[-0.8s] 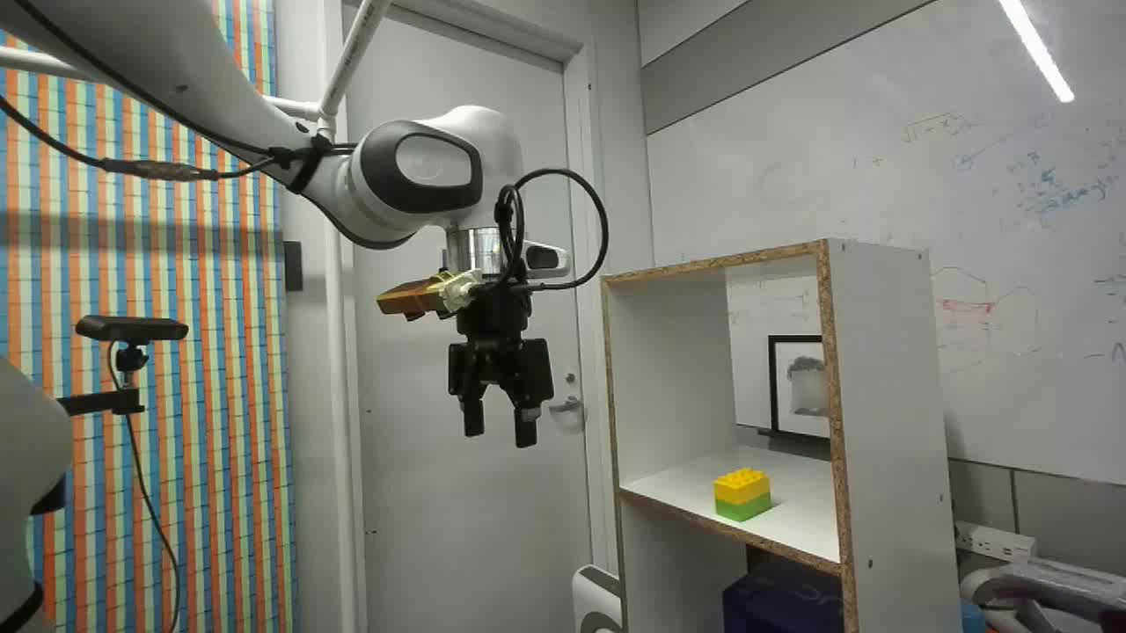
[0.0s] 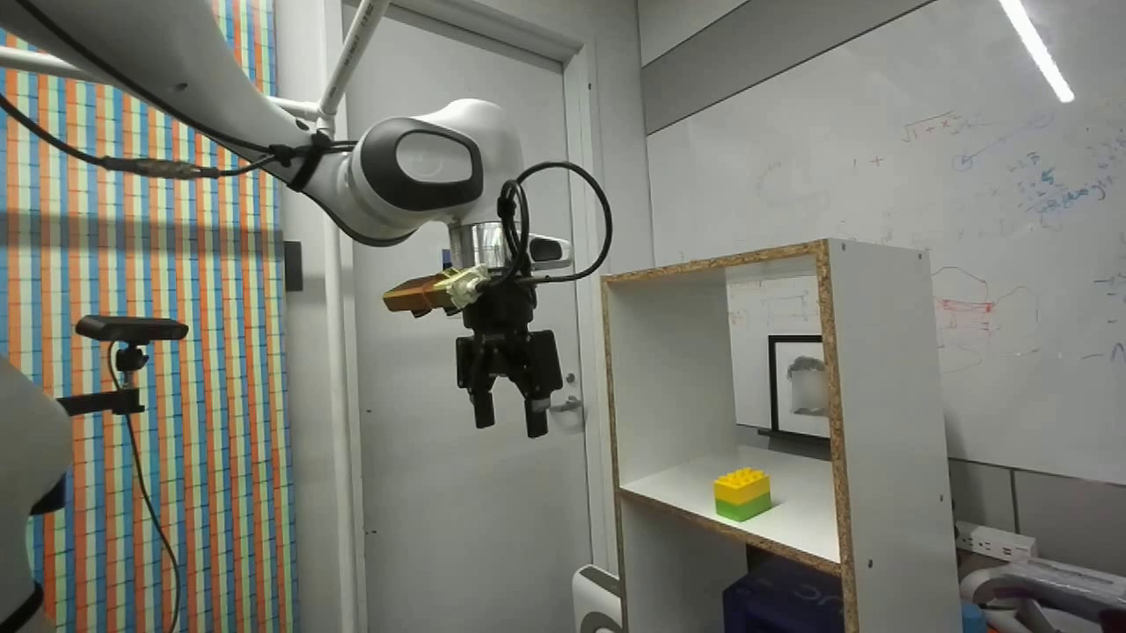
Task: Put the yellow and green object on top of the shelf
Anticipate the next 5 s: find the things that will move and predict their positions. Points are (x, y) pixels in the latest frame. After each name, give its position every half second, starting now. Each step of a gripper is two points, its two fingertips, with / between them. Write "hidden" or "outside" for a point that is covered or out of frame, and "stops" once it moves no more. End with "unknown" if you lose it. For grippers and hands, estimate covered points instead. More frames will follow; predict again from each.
yellow and green toy block: (742, 494) (742, 494) (742, 494) (742, 494) (728, 485) (669, 443) (648, 313) (676, 231) (699, 233) (708, 249) (709, 250)
gripper: (539, 434)/(489, 427) (628, 439)/(573, 429) (699, 499)/(641, 478) (741, 492)/(683, 471) (743, 508)/(715, 496) (681, 499)/(656, 490) (651, 327)/(629, 324) (681, 222)/(661, 223) (723, 266)/(698, 262) (711, 237)/(666, 234) (629, 252)/(583, 254)

